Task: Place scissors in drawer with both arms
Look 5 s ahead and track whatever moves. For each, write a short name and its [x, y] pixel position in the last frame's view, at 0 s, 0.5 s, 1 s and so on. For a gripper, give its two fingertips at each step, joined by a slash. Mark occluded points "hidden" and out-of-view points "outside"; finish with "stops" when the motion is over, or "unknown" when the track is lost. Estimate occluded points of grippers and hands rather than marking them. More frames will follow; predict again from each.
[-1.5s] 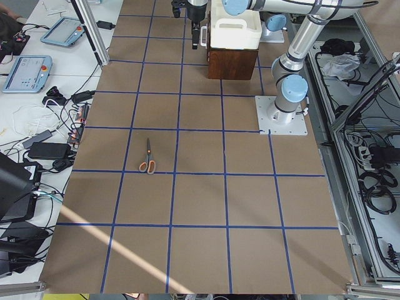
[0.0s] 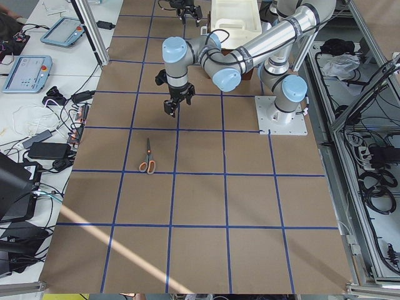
orange-handled scissors: [148, 159] [148, 159] [148, 159] [148, 159] [148, 159] [148, 159] [148, 159] [147, 159] [147, 159] [146, 157] [144, 147]
wooden drawer with white handle: [221, 38] [221, 38] [221, 38] [221, 38] [221, 38] [221, 38] [221, 38] [218, 38] [213, 39] [206, 40] [199, 41]
robot's left gripper: [174, 115]/[188, 103] [169, 141]/[186, 133] [160, 154]/[178, 150] [150, 157]/[169, 155] [148, 155]/[165, 154] [142, 155]/[160, 155] [140, 157]/[158, 157] [144, 157]/[155, 158] [146, 157]/[153, 157] [144, 154]/[151, 155] [141, 144]/[148, 144]
robot's right gripper: [197, 28]/[185, 25] [198, 32]/[184, 35] [200, 33]/[186, 38] [202, 34]/[188, 39] [204, 36]/[192, 41] [205, 37]/[193, 42] [205, 39]/[194, 43] [203, 40]/[195, 43] [196, 40]/[193, 41] [187, 43]/[183, 44] [179, 43]/[175, 44]

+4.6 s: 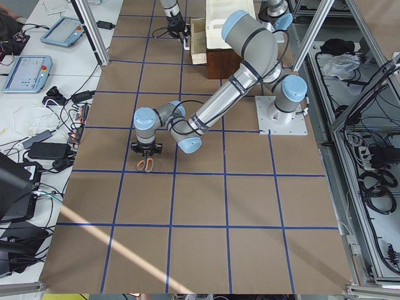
orange-handled scissors: [146, 156] [143, 145] [142, 133] [141, 122] [153, 94] [166, 64] [179, 39] [192, 39] [195, 42] [196, 46] [197, 49]
wooden drawer with white handle: [205, 40] [198, 41] [192, 42] stops
robot's left gripper: [144, 153]/[151, 153] [141, 142]/[148, 143] [141, 133]/[148, 134] [141, 117]/[148, 118] [149, 87]/[155, 87] [163, 55]/[169, 54] [177, 38]/[183, 38] [190, 41]/[196, 40] [194, 43]/[200, 42] [194, 45]/[200, 44] [191, 42]/[202, 40]
robot's right gripper: [185, 44]/[181, 45] [178, 43]/[174, 44] [172, 43]/[167, 44] [172, 32]/[161, 33] [177, 9]/[163, 6] outside outside [190, 1]/outside outside outside outside

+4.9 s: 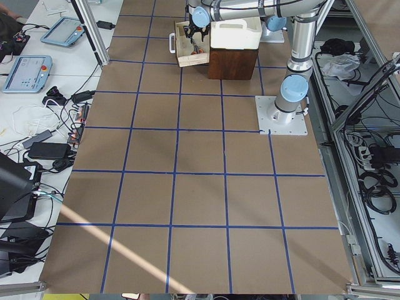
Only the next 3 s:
robot's left gripper: [192, 43]/[202, 42] [189, 39]/[202, 36] [181, 41]/[193, 34] [182, 46]/[191, 35] [192, 45]/[194, 32] stops

